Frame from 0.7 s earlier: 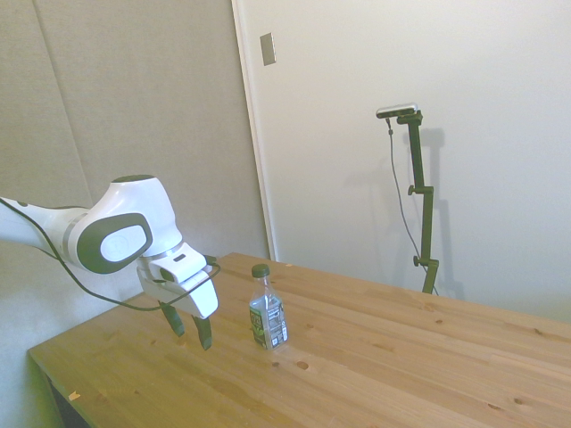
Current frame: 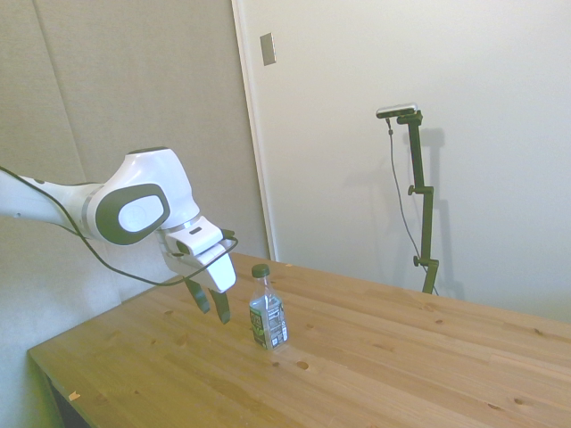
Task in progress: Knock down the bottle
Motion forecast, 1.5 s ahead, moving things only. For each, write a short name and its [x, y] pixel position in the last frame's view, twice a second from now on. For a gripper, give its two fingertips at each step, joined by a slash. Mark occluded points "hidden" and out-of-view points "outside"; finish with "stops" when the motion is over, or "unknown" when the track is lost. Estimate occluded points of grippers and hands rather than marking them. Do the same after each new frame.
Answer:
gripper: [226, 318]/[207, 307] [240, 298]/[231, 293] [245, 291]/[244, 290] [262, 274]/[262, 274]

